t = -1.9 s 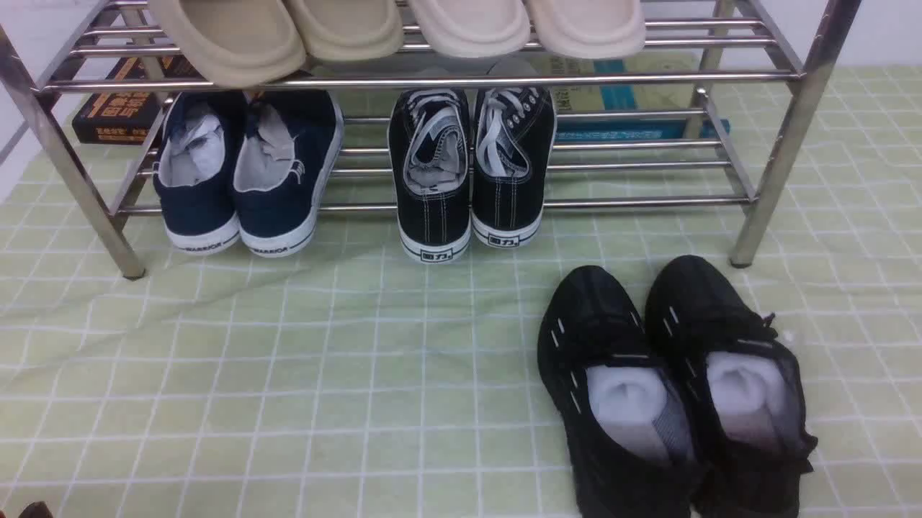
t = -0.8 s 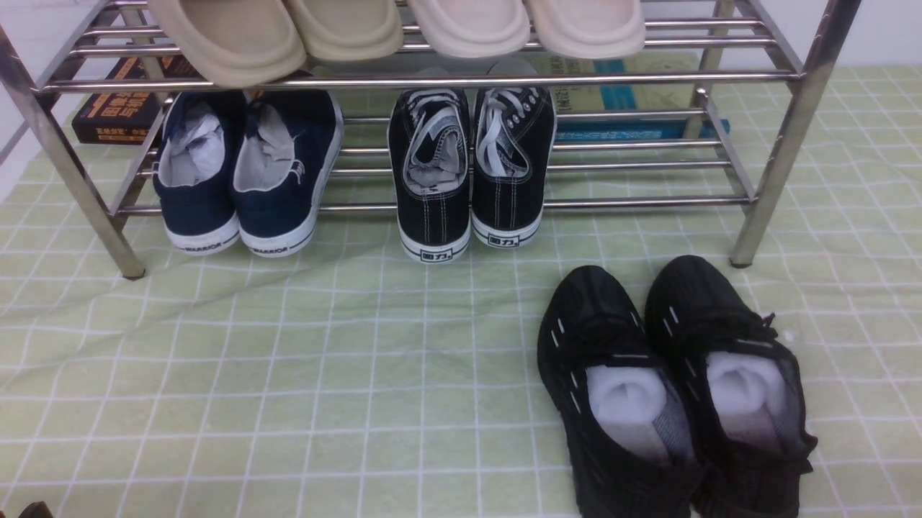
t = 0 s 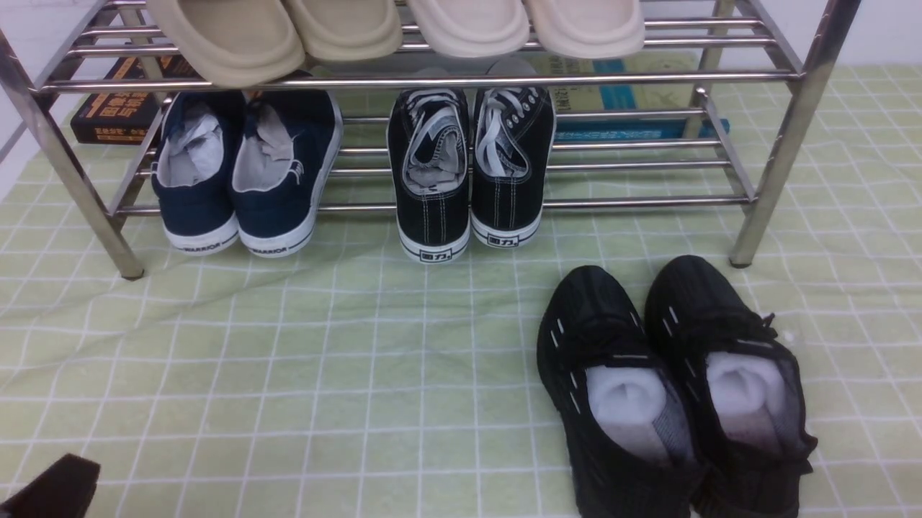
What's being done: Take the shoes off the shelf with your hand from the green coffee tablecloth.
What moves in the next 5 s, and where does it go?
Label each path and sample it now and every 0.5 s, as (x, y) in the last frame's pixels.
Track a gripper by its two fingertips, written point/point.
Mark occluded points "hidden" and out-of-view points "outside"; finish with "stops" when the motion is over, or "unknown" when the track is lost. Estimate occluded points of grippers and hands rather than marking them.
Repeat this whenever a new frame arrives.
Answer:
navy canvas slip-on shoe: (203, 164) (203, 164) (203, 164) (203, 164) (203, 164) (203, 164) (203, 164) (205, 164) (198, 182) (190, 206) (98, 208)
navy canvas slip-on shoe: (287, 164) (287, 164) (287, 164) (287, 164) (287, 164) (287, 164) (286, 164) (286, 164) (283, 180) (282, 203) (216, 191)
robot's left gripper: (63, 488)/(66, 468) (53, 429)/(54, 429) (114, 239)/(163, 224) (173, 152)/(228, 146) (175, 169)/(225, 163) (194, 174)/(243, 164) (201, 164)/(258, 156) (223, 167)/(252, 164) (227, 170)/(237, 169) (219, 182)/(229, 179) (132, 155)/(145, 152)

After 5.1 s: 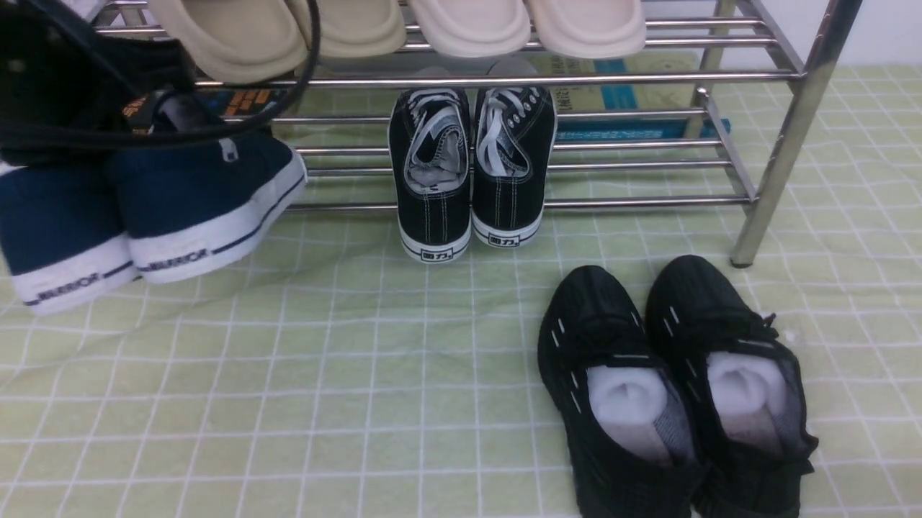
navy canvas slip-on shoe: (79, 209) (22, 331) (29, 400) (29, 381) (60, 388) (83, 397) stops
navy canvas slip-on shoe: (203, 189) (150, 331) (182, 388) (159, 369) (177, 379) (192, 390) stops
robot's left gripper: (116, 151)/(130, 148) (44, 274)/(60, 272) (76, 351)/(91, 351) (70, 379)/(84, 378) (93, 360)/(106, 359) (107, 403)/(119, 403) (66, 472)/(124, 466) (68, 448)/(89, 447) (33, 462)/(33, 462) (40, 416)/(40, 416) (56, 438)/(59, 438)

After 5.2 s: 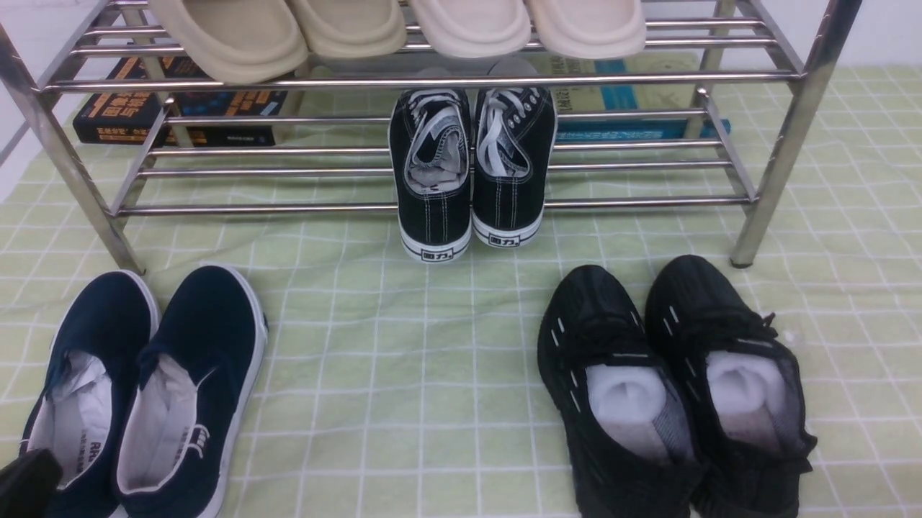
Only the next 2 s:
robot's left gripper: (39, 464)/(42, 464) outside outside stops

